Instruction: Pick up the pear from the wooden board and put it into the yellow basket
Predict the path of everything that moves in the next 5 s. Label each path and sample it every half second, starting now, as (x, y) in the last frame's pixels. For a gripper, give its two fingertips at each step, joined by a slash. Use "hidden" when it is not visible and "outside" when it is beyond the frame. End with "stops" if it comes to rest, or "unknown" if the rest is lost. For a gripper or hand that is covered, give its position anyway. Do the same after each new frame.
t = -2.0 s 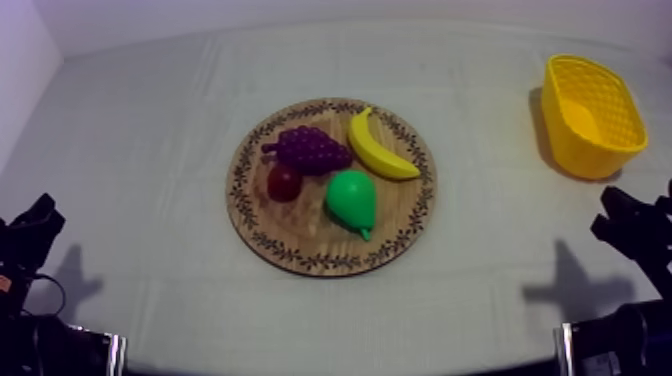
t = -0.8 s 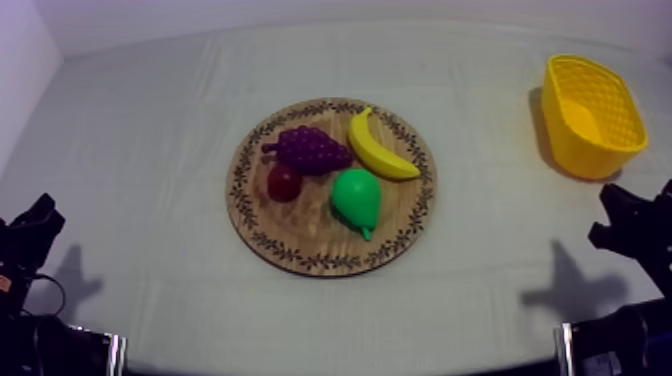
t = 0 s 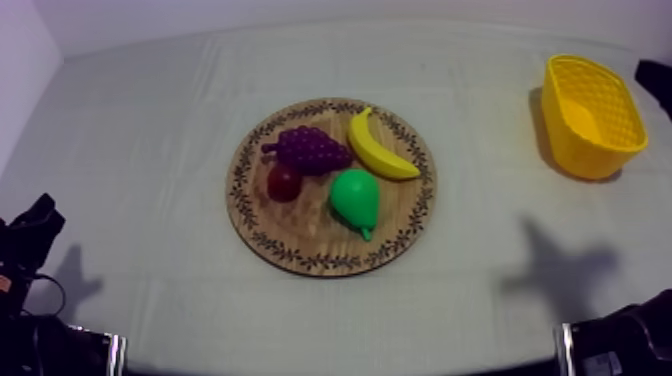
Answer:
robot's right gripper: (636, 62)/(637, 62) (528, 30)/(533, 28) (458, 96)/(470, 91) (455, 166)/(486, 128) (428, 190)/(467, 139) (377, 209)/(421, 155) (350, 212)/(397, 163) (343, 212)/(389, 167) (336, 219)/(381, 175) (334, 224)/(377, 180) (335, 225)/(372, 186)

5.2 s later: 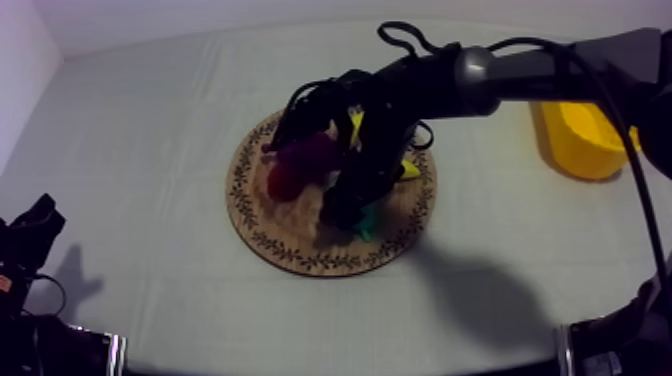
green toy pear: (356, 201) (376, 145) (456, 68) (587, 31) (628, 87) (612, 104) (599, 113) (592, 118) (587, 119) (589, 121) (591, 122)
robot's right gripper: (338, 222)/(368, 189) (342, 206)/(372, 175) (407, 65)/(449, 48) (571, 7)/(612, 17) (586, 89)/(624, 101) (575, 97)/(613, 107) (557, 102)/(609, 111) (593, 70)/(612, 73) (633, 70)/(634, 70) (618, 136)/(619, 135) (602, 162)/(603, 162)

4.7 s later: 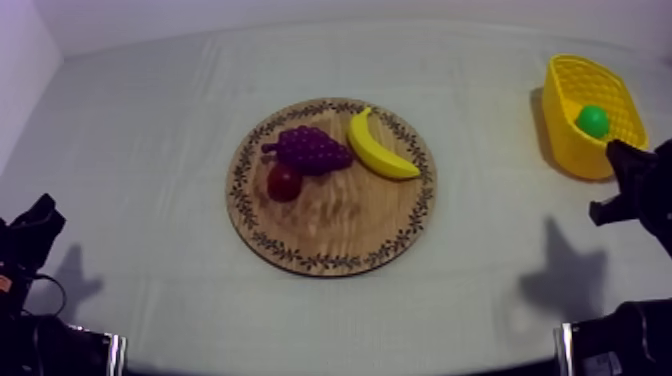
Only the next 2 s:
robot's right gripper: (612, 147)/(613, 147) (597, 177)/(601, 176) (592, 189)/(594, 189) stops

